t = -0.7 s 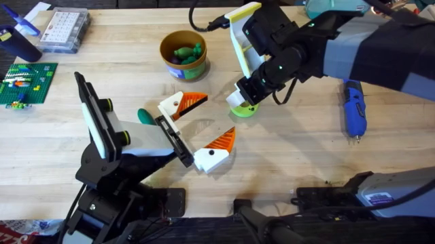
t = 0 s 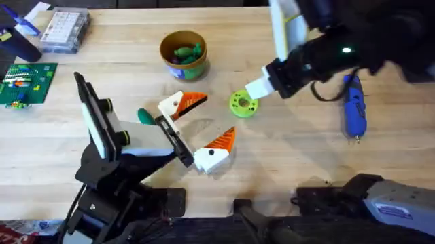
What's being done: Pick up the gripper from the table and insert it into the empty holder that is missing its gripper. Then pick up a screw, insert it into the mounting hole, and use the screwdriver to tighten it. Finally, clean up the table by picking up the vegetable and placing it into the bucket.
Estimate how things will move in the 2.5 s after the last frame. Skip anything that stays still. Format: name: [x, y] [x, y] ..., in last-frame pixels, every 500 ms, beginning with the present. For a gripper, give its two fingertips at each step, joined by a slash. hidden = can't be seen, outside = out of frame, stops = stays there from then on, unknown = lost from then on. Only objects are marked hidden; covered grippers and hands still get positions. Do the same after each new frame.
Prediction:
right gripper: [250, 94]/[249, 88] [262, 106]/[261, 101] [244, 123]/[244, 115] [243, 118]/[243, 105] [244, 116]/[243, 105] [245, 115]/[243, 104]

